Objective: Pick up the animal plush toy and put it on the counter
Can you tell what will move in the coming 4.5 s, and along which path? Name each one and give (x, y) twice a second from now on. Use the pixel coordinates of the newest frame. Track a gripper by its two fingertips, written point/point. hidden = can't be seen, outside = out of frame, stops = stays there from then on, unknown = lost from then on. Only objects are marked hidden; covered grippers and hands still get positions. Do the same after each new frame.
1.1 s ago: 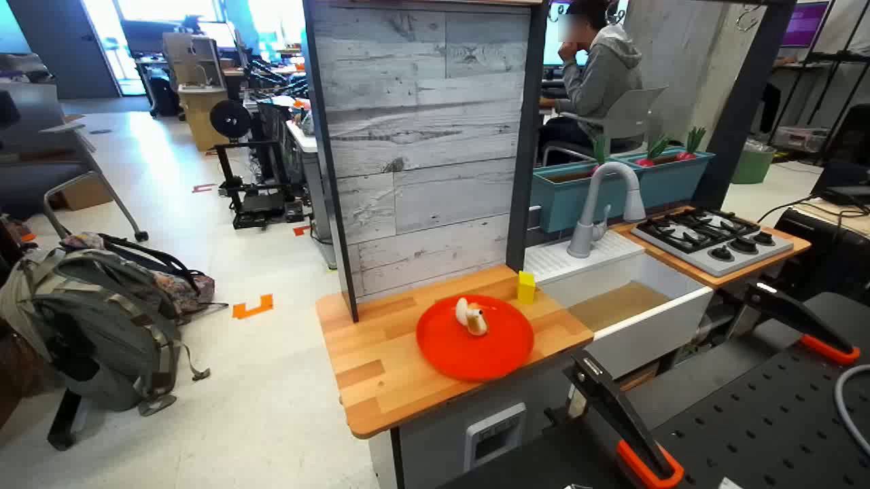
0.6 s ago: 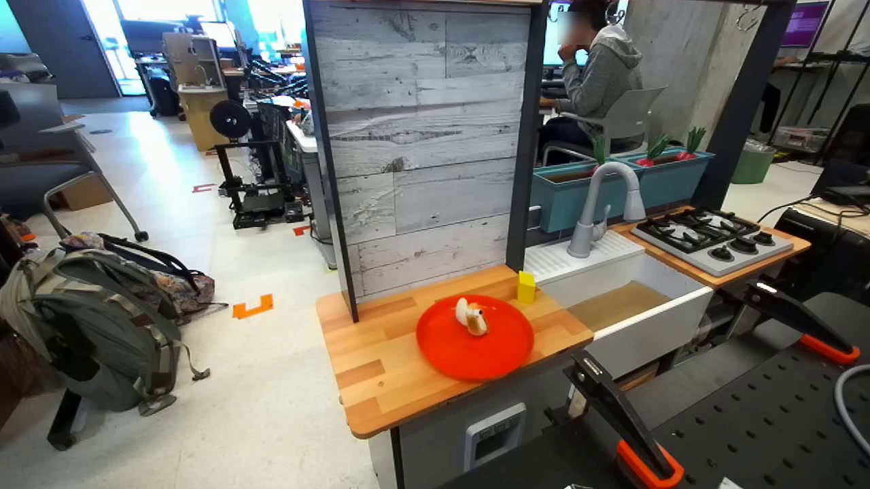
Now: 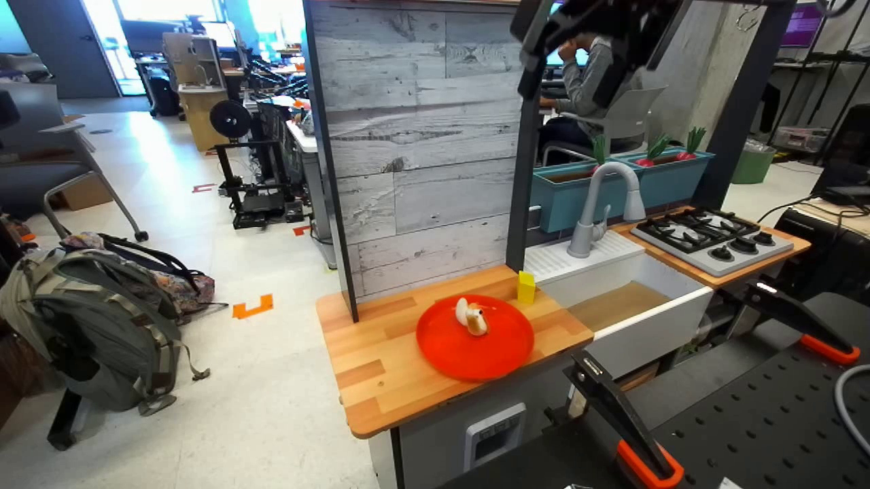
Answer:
white and brown plush toy: (470, 318) (470, 318) (470, 318) (470, 318) (469, 317) (455, 311) (410, 304) (392, 316) (389, 329) (386, 341)
gripper: (597, 104)/(528, 98) (573, 211)/(518, 215) (524, 255)/(475, 261) (507, 298)/(459, 307) (489, 322)/(467, 328) (463, 317)/(456, 320) (408, 305)/(400, 308) (398, 323)/(390, 326) (399, 335)/(386, 340) (408, 323)/(366, 336)

